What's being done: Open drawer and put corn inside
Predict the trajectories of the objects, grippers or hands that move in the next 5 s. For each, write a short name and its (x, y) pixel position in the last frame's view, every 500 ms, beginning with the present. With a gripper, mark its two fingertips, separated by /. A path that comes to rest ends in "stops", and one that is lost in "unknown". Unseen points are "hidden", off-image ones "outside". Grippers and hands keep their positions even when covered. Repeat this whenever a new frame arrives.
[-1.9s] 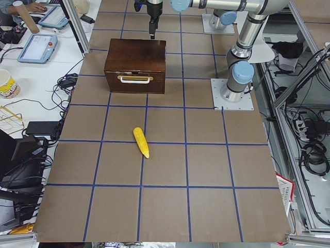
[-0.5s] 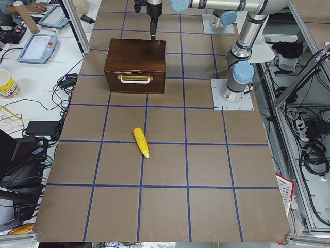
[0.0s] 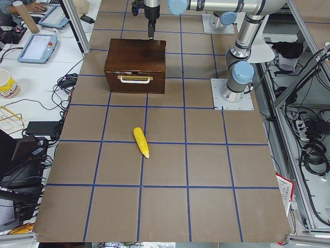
robot's left gripper: (151, 44)/(153, 33) (147, 62)/(148, 50) (143, 81)/(144, 68) (140, 91)/(141, 77) (138, 92)/(138, 79) (136, 93)/(136, 79) (135, 93)/(136, 79) stops

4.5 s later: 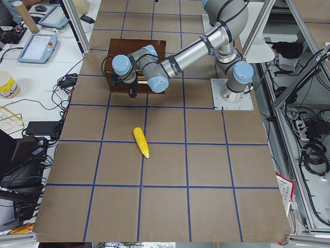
wooden drawer with white handle: (135, 79) (135, 79) (135, 80) (135, 80) (135, 82) (135, 84) (135, 85) (135, 86) stops
robot's left gripper: (136, 95)/(137, 81) (136, 96)/(137, 82) (135, 97)/(136, 83) (135, 99)/(135, 85) (135, 102)/(135, 88) (135, 106)/(135, 92) (136, 108)/(136, 94) (136, 110)/(136, 95) (136, 112)/(136, 98) (136, 114)/(136, 100) (136, 116)/(137, 101)

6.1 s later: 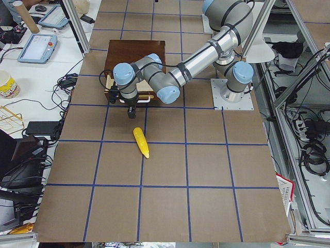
yellow corn cob: (141, 142) (141, 142) (141, 142) (141, 142) (142, 142) (142, 143) (140, 141) (139, 140) (133, 120) (127, 100) (130, 87)
robot's left gripper: (134, 117)/(136, 102) (132, 130)/(139, 117) (132, 138)/(143, 127) (137, 146)/(147, 135) (137, 147)/(147, 136) (138, 147)/(147, 138) (140, 145)/(144, 141) (137, 142)/(141, 139) (128, 128)/(132, 125) (126, 105)/(128, 102) (132, 87)/(133, 83)

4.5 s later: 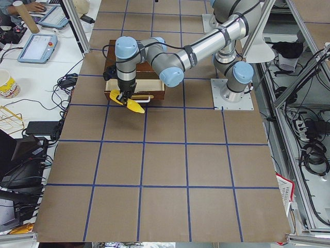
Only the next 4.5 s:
yellow corn cob: (127, 101) (130, 88) (133, 76) (136, 77) (138, 79) (138, 82) (140, 84) (142, 87) stops
robot's left gripper: (126, 106)/(128, 103) (131, 87)/(133, 84) (135, 80)/(135, 77) (137, 82)/(137, 78) (138, 84)/(139, 80) (139, 85)/(139, 82) (137, 87)/(138, 75) (140, 73)/(140, 61) (147, 49)/(148, 38) (156, 37)/(157, 27)

